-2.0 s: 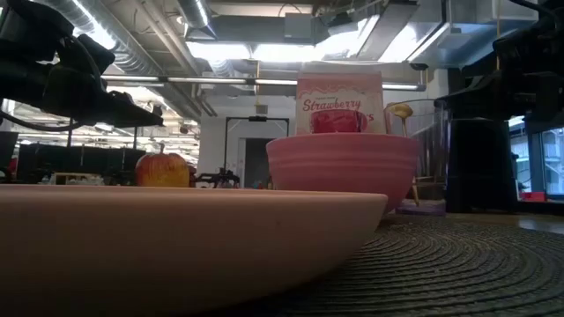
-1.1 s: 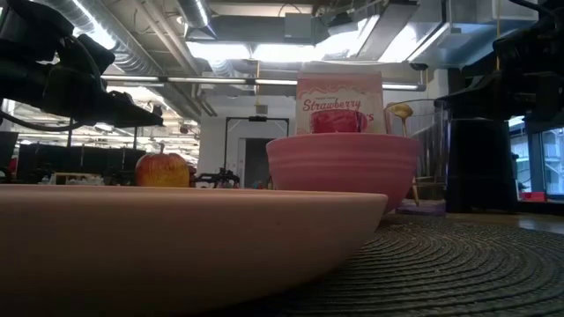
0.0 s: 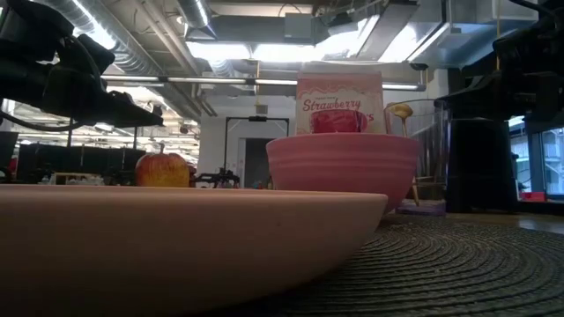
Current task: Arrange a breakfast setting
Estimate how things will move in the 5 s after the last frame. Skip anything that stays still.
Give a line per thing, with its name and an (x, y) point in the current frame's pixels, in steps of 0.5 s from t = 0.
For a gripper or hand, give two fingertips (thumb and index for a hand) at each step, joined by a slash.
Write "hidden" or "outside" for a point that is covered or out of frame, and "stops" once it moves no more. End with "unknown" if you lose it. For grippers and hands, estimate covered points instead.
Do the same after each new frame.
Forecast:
human hand in black fingerless glove: outside outside outside outside outside outside outside outside outside (55, 23)/(93, 0) (117, 78)/(173, 0)
robot's left gripper: (162, 122)/(148, 118) (166, 102)/(150, 90) (166, 52)/(152, 18) (157, 35)/(162, 11) (251, 19)/(259, 6) (258, 85)/(263, 72) (266, 138)/(264, 126) (277, 139)/(281, 134) (277, 145)/(285, 142) (285, 144)/(289, 137) (295, 157)/(299, 148)
robot's right gripper: (437, 104)/(437, 104) (436, 97)/(436, 97) (437, 58)/(437, 58) (453, 13)/(453, 13) outside outside outside outside outside stops

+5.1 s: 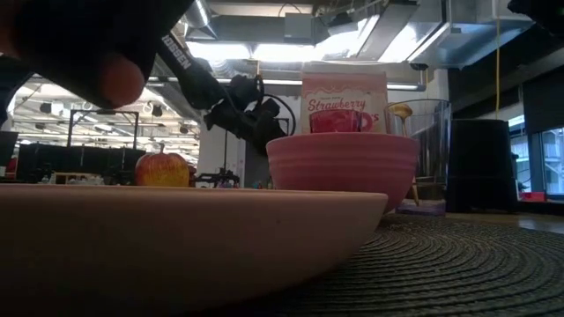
pink strawberry yogurt cereal box: (345, 135) (345, 135) (345, 135) (347, 134) (346, 134) (347, 133) (346, 130) (349, 130) (348, 129) (346, 126) (345, 120)
human hand in black fingerless glove: (126, 86)/(185, 0) (136, 112)/(207, 0) (181, 100)/(229, 0) (222, 97)/(256, 0) (217, 104)/(269, 4) (211, 110)/(269, 9) (203, 70)/(269, 0) (214, 56)/(269, 0) (184, 28)/(258, 4) (159, 16)/(247, 9) outside
robot's left gripper: (296, 156)/(299, 147) (299, 159)/(300, 150) (305, 156)/(307, 147) (313, 155)/(314, 147) (315, 161)/(320, 154) (317, 162)/(322, 156) (318, 161)/(321, 157) (320, 162)/(324, 159) (319, 162)/(322, 159) (315, 153)/(318, 149) (313, 133)/(314, 129)

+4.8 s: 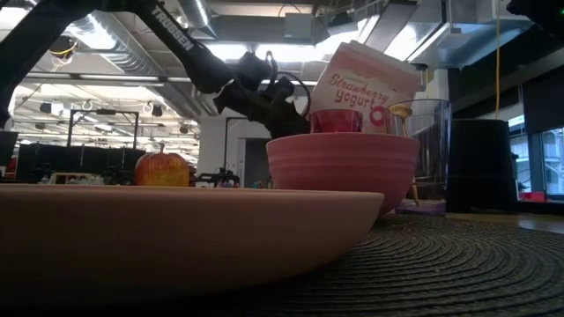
pink strawberry yogurt cereal box: (347, 121) (343, 119) (342, 113) (342, 107) (318, 112) (302, 83) (271, 22) (252, 23) (235, 24) (235, 48) (238, 54)
robot's left gripper: (314, 134)/(316, 129) (311, 138)/(312, 134) (310, 139)/(311, 136) (300, 103)/(301, 100) (284, 99)/(285, 98) (264, 70)/(265, 68) (228, 17)/(227, 14) (197, 7)/(192, 2) outside (186, 5)/(176, 6) (191, 16)/(181, 19)

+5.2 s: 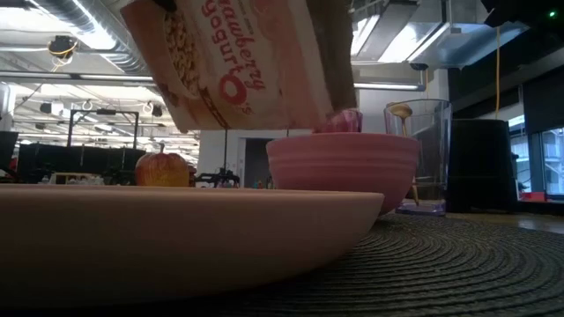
pink strawberry yogurt cereal box: (241, 50) (242, 53) (247, 60) (252, 47) (252, 44) (256, 42) (253, 46) (250, 49) (251, 50) stops
robot's left gripper: (188, 6)/(177, 9) (192, 8)/(181, 13) (200, 16)/(190, 22) (205, 2)/(195, 10) outside/(197, 7) stops

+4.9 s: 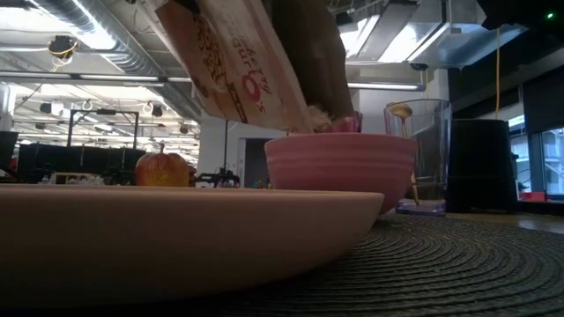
pink strawberry yogurt cereal box: (251, 53) (253, 61) (253, 58) (256, 55) (260, 53) (260, 54) (258, 59) (256, 63) (254, 62) (247, 66) (248, 60)
robot's left gripper: (209, 1)/(200, 10) (214, 13)/(205, 22) (215, 9)/(206, 18) (217, 6)/(209, 14) (213, 9)/(212, 11) (208, 14)/(206, 15) (211, 11)/(209, 13) (215, 14)/(214, 15) (212, 14)/(211, 16) (198, 24)/(196, 25) (195, 27)/(194, 29)

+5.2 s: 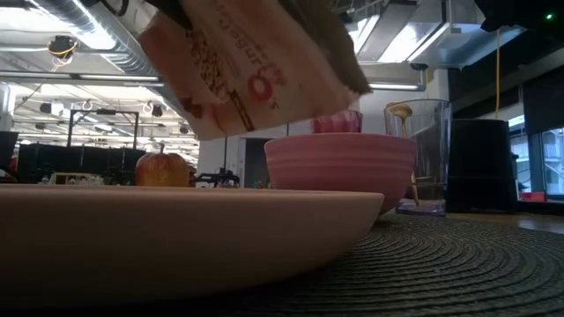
pink strawberry yogurt cereal box: (248, 58) (251, 40) (254, 22) (261, 32) (273, 85) (297, 121) (304, 126) (304, 130) (304, 134) stops
robot's left gripper: (192, 24)/(191, 25) outside outside (219, 54)/(219, 54) (235, 101)/(235, 101) (266, 139)/(266, 139) (270, 141)/(270, 141) (270, 143)/(270, 142) (273, 160)/(273, 158) (273, 161)/(274, 158) (274, 155)/(275, 149)

